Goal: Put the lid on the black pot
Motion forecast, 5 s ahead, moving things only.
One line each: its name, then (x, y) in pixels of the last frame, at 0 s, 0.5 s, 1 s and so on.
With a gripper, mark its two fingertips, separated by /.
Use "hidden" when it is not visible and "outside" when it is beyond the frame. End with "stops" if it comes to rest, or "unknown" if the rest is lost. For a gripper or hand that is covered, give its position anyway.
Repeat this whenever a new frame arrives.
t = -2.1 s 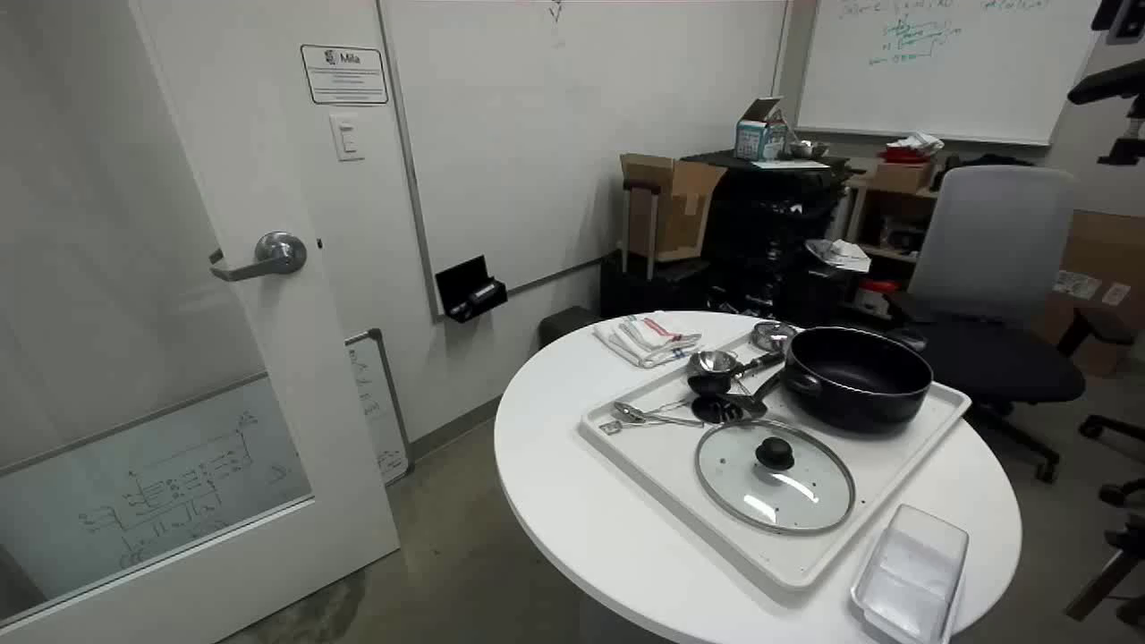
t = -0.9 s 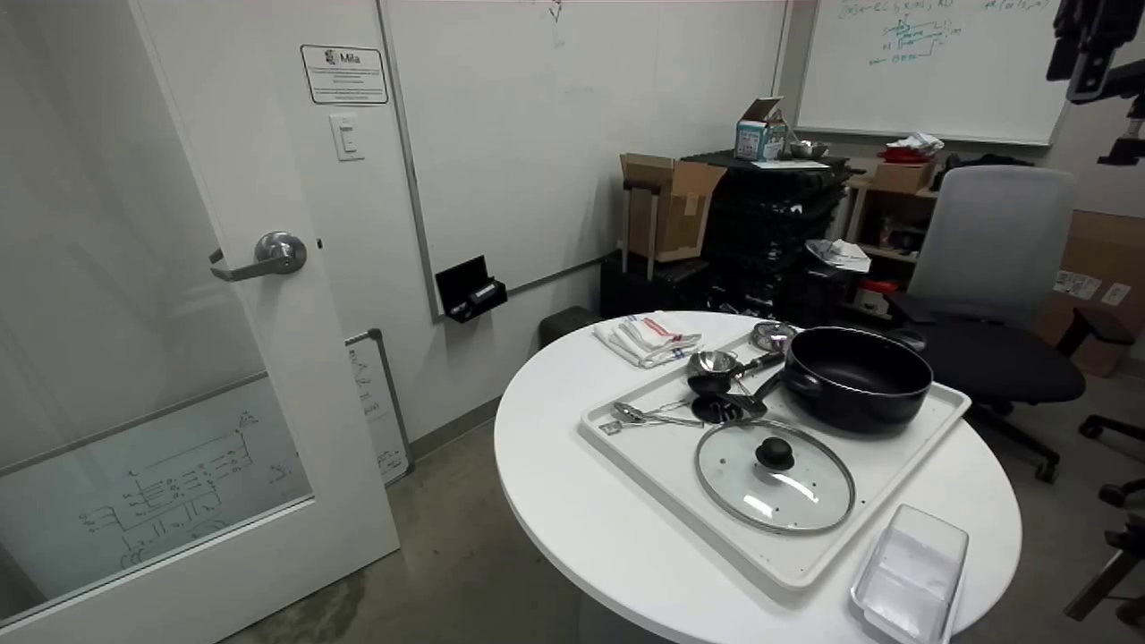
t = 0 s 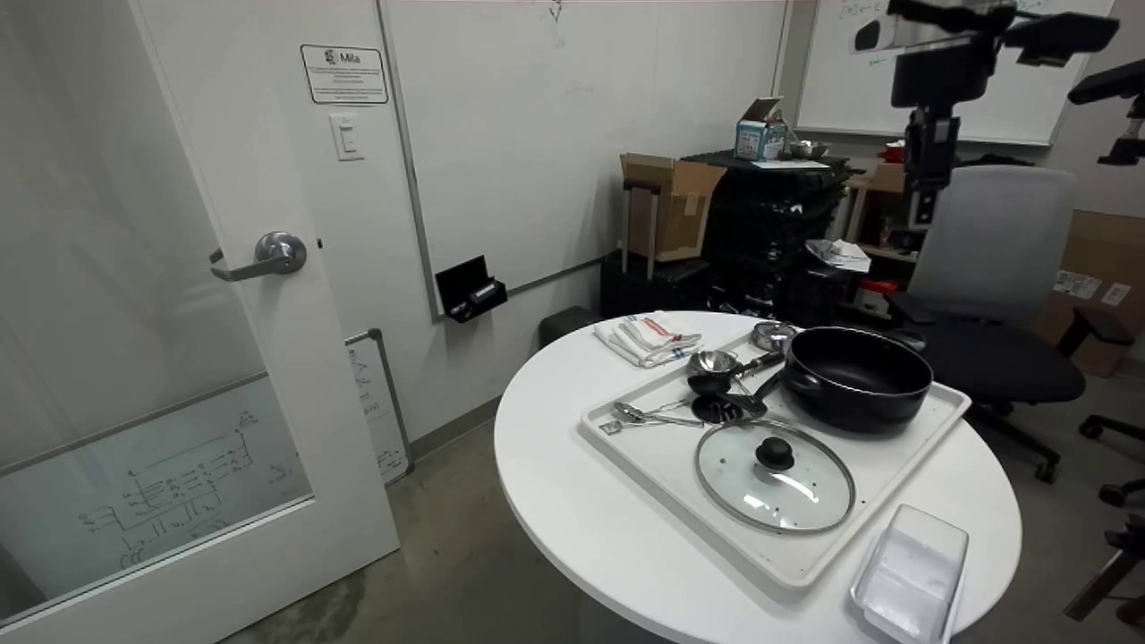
gripper: (911, 206)/(919, 227) (847, 278)/(847, 303) (822, 327)/(816, 354) (807, 350)/(799, 377) (806, 365)/(798, 393) (796, 372)/(791, 403) (793, 375)/(789, 407) (793, 396)/(791, 429) (791, 413)/(789, 447) (787, 425)/(785, 461) (784, 436)/(783, 463)

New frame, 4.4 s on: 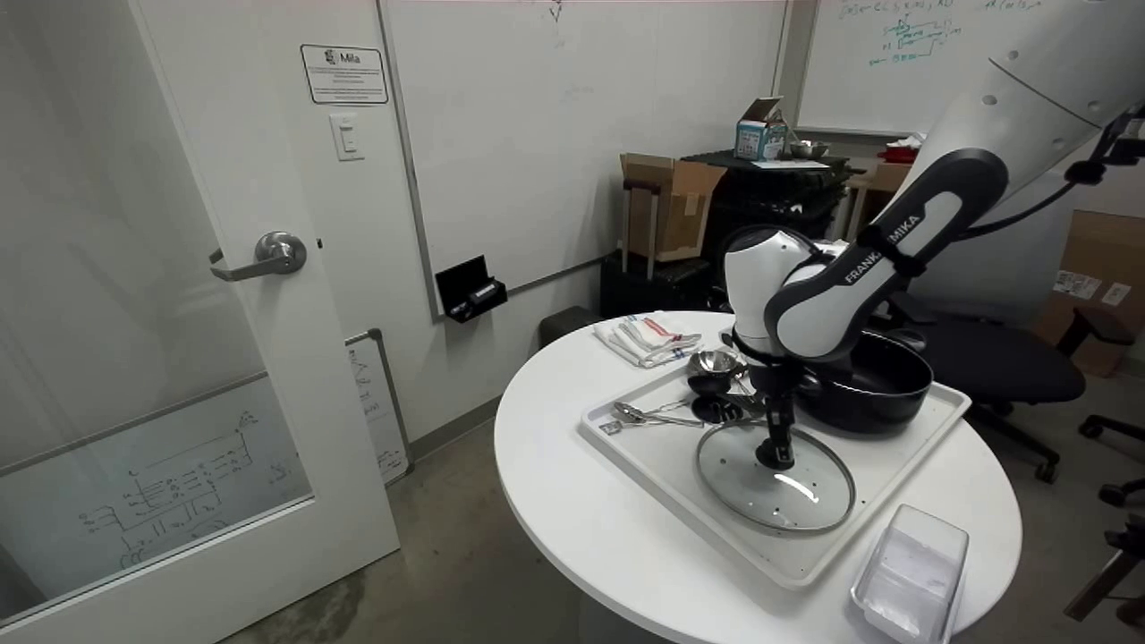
glass lid with black knob: (775, 474) (775, 474) (775, 474) (776, 475) (778, 476) (793, 460) (805, 433) (813, 411) (828, 397) (847, 380) (861, 365)
gripper: (788, 424)/(786, 459) (784, 433)/(783, 464) (784, 441)/(783, 459) (782, 441)/(781, 460) (786, 441)/(786, 460) (801, 425)/(802, 444) (813, 398)/(814, 416) (822, 377)/(821, 394) (841, 366)/(836, 379) (860, 351)/(851, 361) (877, 343)/(863, 350)

